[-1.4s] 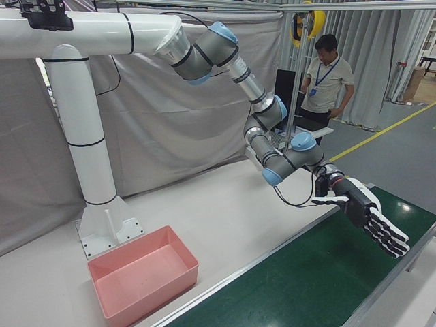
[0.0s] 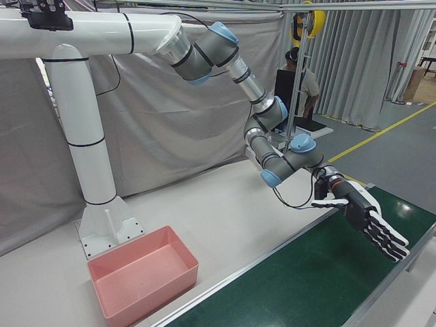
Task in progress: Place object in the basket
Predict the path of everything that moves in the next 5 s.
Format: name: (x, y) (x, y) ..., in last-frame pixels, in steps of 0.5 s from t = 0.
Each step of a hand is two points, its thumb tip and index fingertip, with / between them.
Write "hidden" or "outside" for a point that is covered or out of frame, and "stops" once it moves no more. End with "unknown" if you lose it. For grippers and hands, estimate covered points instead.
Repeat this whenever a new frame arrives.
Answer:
orange drink bottle with yellow cap: hidden hidden hidden hidden hidden hidden (200, 326) (224, 318) (245, 304) (266, 290) (272, 274)
five-fingered robot hand: (312, 204)/(407, 243) (309, 211)/(406, 253) (307, 218)/(405, 263) (304, 225)/(404, 273) (292, 230)/(390, 279) (281, 235)/(377, 285) (269, 239)/(363, 292) (260, 251)/(352, 326) (256, 252)/(344, 326) (251, 252)/(335, 326) (245, 247)/(315, 310)

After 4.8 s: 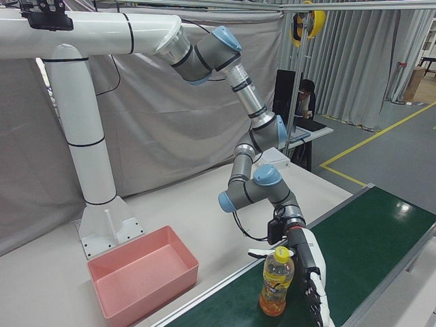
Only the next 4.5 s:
orange drink bottle with yellow cap: (277, 283) (267, 266) (257, 249) (239, 236) (196, 236) (172, 236) (155, 236) (137, 236) (146, 262) (168, 259)
five-fingered robot hand: (249, 253)/(331, 326) (241, 242)/(299, 294) (234, 231)/(266, 261) (218, 223)/(230, 236) (178, 221)/(183, 236) (157, 219)/(157, 236) (144, 216)/(138, 235) (130, 213)/(119, 234) (118, 207)/(103, 262) (124, 199)/(109, 266)

